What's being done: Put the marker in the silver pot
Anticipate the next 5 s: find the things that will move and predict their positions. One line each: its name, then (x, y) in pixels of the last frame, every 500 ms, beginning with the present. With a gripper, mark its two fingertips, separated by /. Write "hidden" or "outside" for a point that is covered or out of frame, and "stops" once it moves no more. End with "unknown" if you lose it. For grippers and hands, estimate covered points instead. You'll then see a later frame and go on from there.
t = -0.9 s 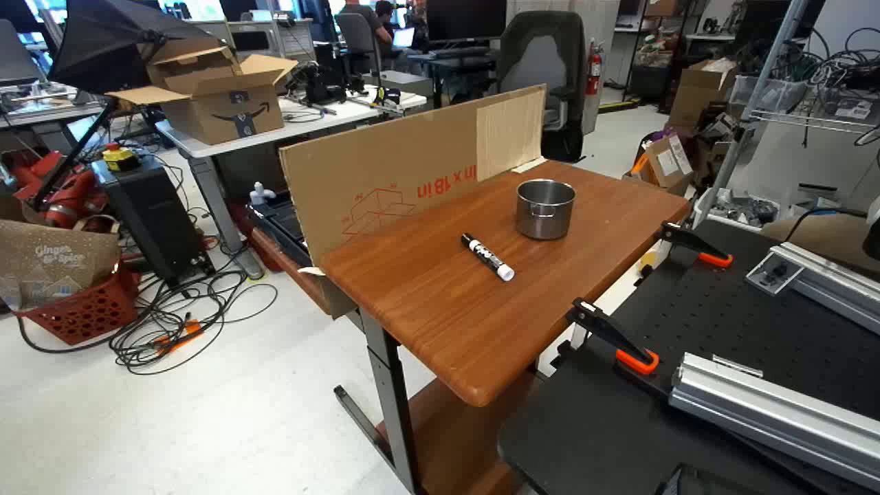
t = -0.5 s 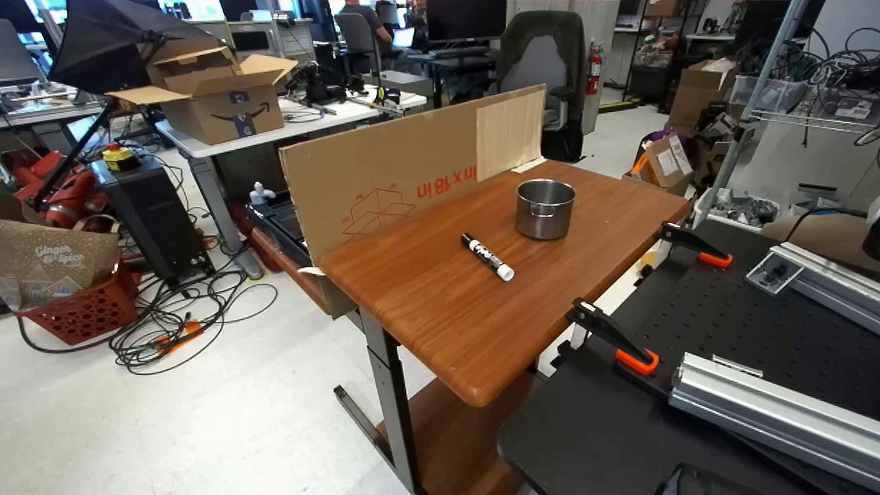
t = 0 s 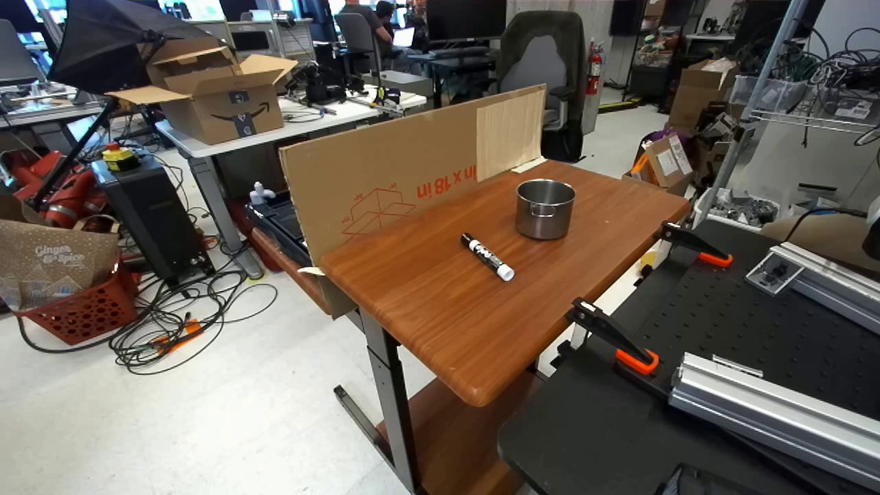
black and white marker: (487, 257) (487, 257) (487, 257) (487, 257) (487, 257) (486, 257) (477, 258) (486, 217) (505, 170) (524, 147) (542, 165)
gripper: (675, 22)/(630, 32) (581, 126)/(532, 139) (531, 182)/(481, 195) (515, 215)/(464, 227) (510, 240)/(459, 253) (490, 248)/(458, 256) (473, 249)/(463, 252) (475, 207)/(464, 209) (503, 155)/(492, 156) (523, 127)/(512, 128) (544, 146)/(533, 147)

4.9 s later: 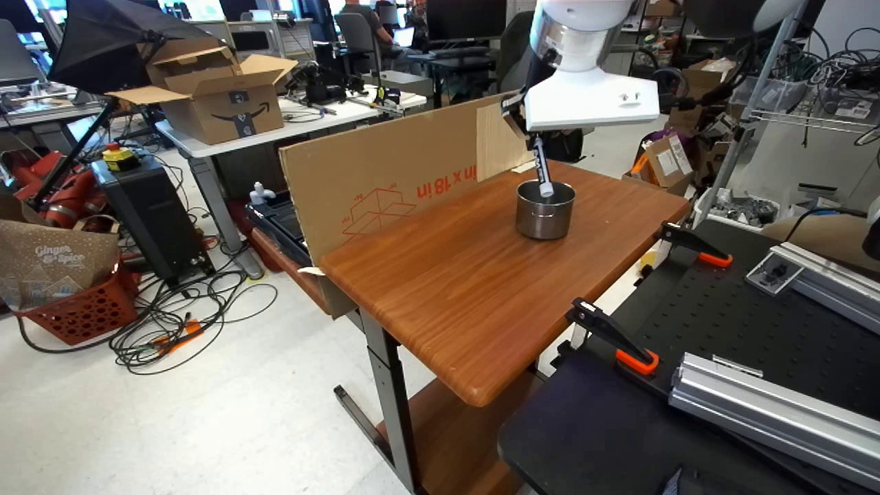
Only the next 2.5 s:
black and white marker: (540, 164) (553, 173) (554, 174) (550, 182) (546, 194) (543, 202)
gripper: (540, 143)/(529, 144) (554, 153)/(543, 154) (554, 153)/(543, 155) (550, 160)/(539, 162) (552, 170)/(534, 174) (565, 166)/(520, 175)

